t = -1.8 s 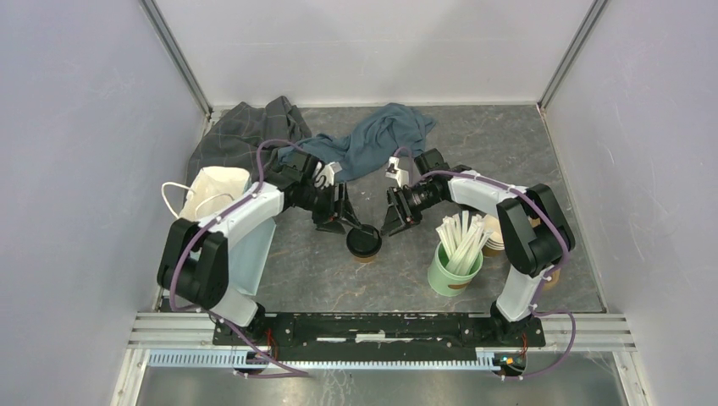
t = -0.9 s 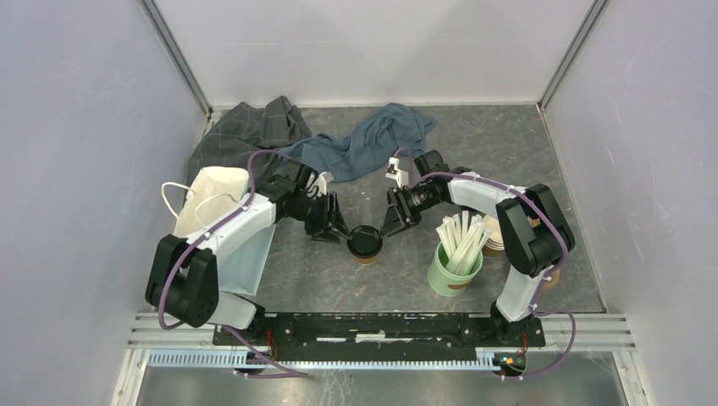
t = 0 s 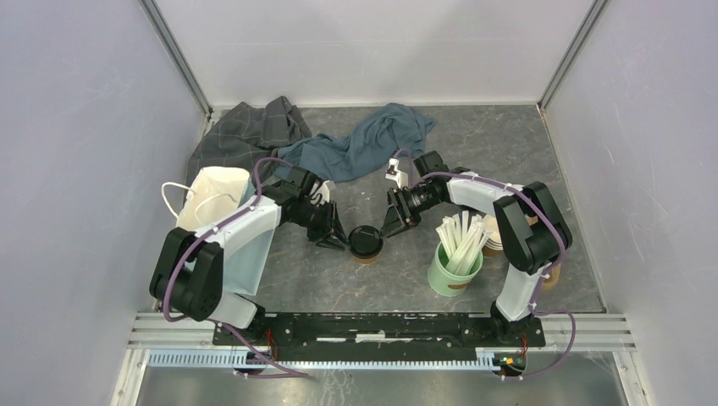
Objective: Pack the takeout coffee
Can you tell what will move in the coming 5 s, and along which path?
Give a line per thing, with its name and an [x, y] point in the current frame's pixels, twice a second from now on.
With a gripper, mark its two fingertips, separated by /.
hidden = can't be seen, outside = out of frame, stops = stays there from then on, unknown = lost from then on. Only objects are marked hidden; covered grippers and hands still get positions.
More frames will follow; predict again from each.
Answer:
brown coffee cup with black lid: [365, 243] [367, 243] [370, 243] [373, 237] [374, 236] [374, 236] [374, 236] [379, 228] [402, 200] [421, 185] [439, 170]
robot's left gripper: [345, 248]/[349, 247] [346, 251]/[349, 250] [351, 251]/[353, 250] [351, 236]/[357, 235] [354, 219]/[366, 218] [323, 185]/[342, 184] [309, 170]/[330, 167] [311, 164]/[333, 164] [315, 159]/[337, 158] [320, 148]/[342, 150] [318, 150]/[341, 152]
robot's right gripper: [380, 236]/[386, 235] [382, 237]/[390, 237] [383, 235]/[391, 234] [387, 229]/[395, 227] [389, 221]/[399, 219] [372, 228]/[390, 208] [365, 241]/[381, 217] [369, 241]/[382, 219] [399, 199]/[419, 185] [428, 169]/[452, 160] [424, 166]/[450, 158]

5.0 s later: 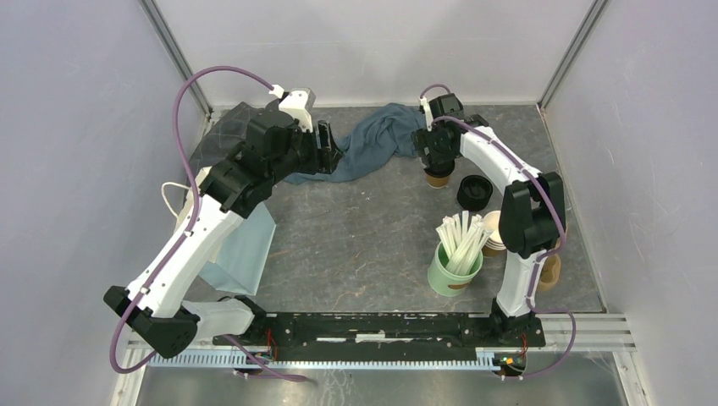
paper cup with white interior: [497, 231] [498, 231] [499, 231] [500, 231] [500, 231] [499, 230] [498, 229] [497, 227] [497, 225] [494, 220] [513, 177]
robot's left gripper: [318, 150]/[341, 152] [316, 149]/[340, 153] [317, 149]/[341, 153] [320, 151]/[345, 156] [318, 151]/[344, 156] [318, 151]/[344, 156] [318, 151]/[344, 155] [315, 151]/[341, 156] [319, 155]/[345, 158] [326, 175]/[349, 176] [322, 181]/[346, 181]
robot's right gripper: [424, 166]/[450, 157] [426, 157]/[454, 150] [497, 191]/[530, 192] [504, 226]/[518, 227] [509, 226]/[519, 227] [511, 228]/[520, 229] [514, 229]/[516, 229] [513, 226]/[513, 226] [517, 225]/[517, 225] [510, 222]/[510, 222] [539, 185]/[539, 185]

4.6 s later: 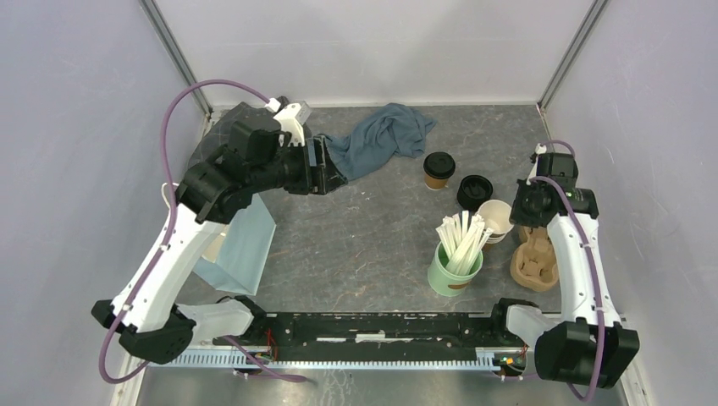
paper cup with white interior: [494, 219] [518, 166] [401, 179] [384, 213] [375, 234] stops
robot's left gripper: [323, 179]/[347, 180] [326, 177]/[350, 178] [332, 150]/[357, 152] [328, 159]/[353, 164] [316, 142]/[344, 147] [321, 132]/[350, 136] [309, 119]/[337, 119] [312, 118]/[338, 117] [313, 121]/[339, 120] stops
robot's right gripper: [513, 220]/[513, 220] [539, 167]/[539, 167] [416, 172]/[416, 172] [394, 214]/[394, 214] [392, 189]/[407, 183] [484, 179]/[504, 178] [484, 184]/[495, 183] [488, 181]/[495, 180] [489, 187]/[494, 186] stops

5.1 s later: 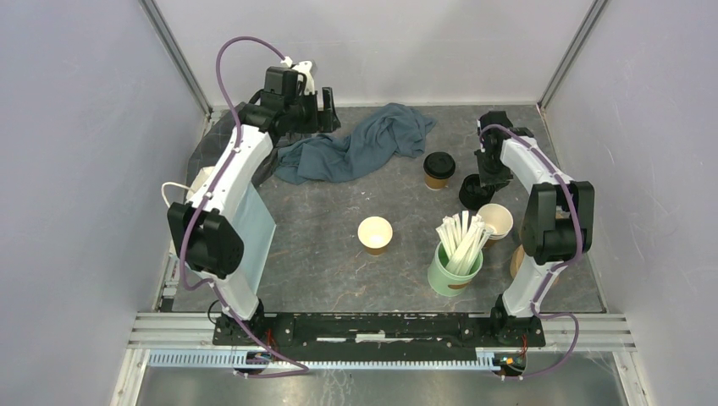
black plastic lid: [476, 190] [476, 190] [476, 190] [477, 188] [477, 186] [479, 181] [462, 159] [410, 158] [394, 176] [390, 184] [389, 185]
robot's left gripper: [313, 125]/[339, 124] [313, 124]/[339, 123] [313, 124]/[339, 123] [313, 124]/[339, 123] [314, 124]/[339, 123] [315, 129]/[340, 128] [311, 137]/[337, 136] [320, 148]/[343, 145] [353, 171]/[371, 164] [365, 182]/[379, 175] [371, 181]/[378, 178]
robot's right gripper: [489, 190]/[496, 189] [489, 188]/[498, 187] [490, 189]/[496, 189] [492, 190]/[493, 190] [495, 188]/[495, 188] [499, 182]/[499, 182] [483, 165]/[483, 165] [421, 157]/[421, 157] [409, 171]/[409, 171] [407, 176]/[407, 176] [403, 178]/[403, 178]

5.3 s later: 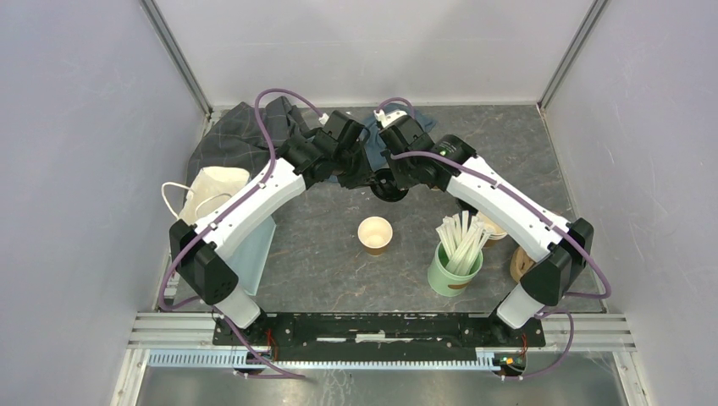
black plastic lid: [388, 185] [386, 181] [378, 139] [377, 122] [376, 115] [376, 115] [376, 114] [376, 115] [375, 116] [383, 149] [391, 193]
robot's left gripper: [372, 181]/[375, 180] [369, 178]/[372, 177] [367, 148]/[367, 146] [370, 125]/[370, 123] [370, 127]/[370, 125] [370, 125]/[369, 123] [371, 125]/[370, 123] [371, 126]/[370, 124] [371, 135]/[368, 125] [343, 159]/[342, 137] [322, 161]/[338, 146]
robot's right gripper: [403, 178]/[403, 178] [393, 174]/[414, 164] [411, 141]/[433, 132] [393, 129]/[395, 129] [383, 121]/[381, 124] [380, 118]/[376, 121] [379, 118]/[375, 121] [379, 118]/[375, 121] [379, 119]/[375, 122] [378, 150]/[382, 152] [385, 198]/[407, 187]

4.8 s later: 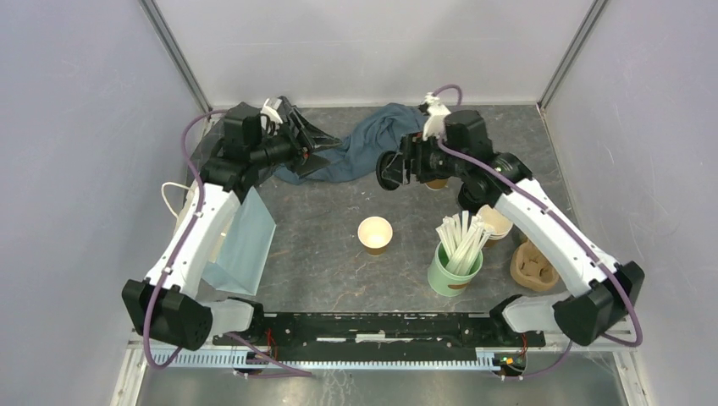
black plastic lid: [388, 170] [384, 206] [376, 221] [374, 229] stops
robot's left gripper: [329, 161]/[340, 143] [312, 165]/[331, 154] [301, 166]/[324, 156] [291, 169]/[316, 158] [289, 170]/[315, 160] [289, 169]/[315, 159] [291, 169]/[317, 160] [334, 198]/[350, 189] [353, 233]/[362, 227] stops
robot's right gripper: [384, 174]/[403, 169] [384, 216]/[404, 201] [367, 226]/[384, 209] [367, 232]/[384, 215] [368, 237]/[384, 220] [368, 239]/[384, 222] [366, 236]/[387, 214] [396, 227]/[415, 220] [381, 220]/[393, 217] stops

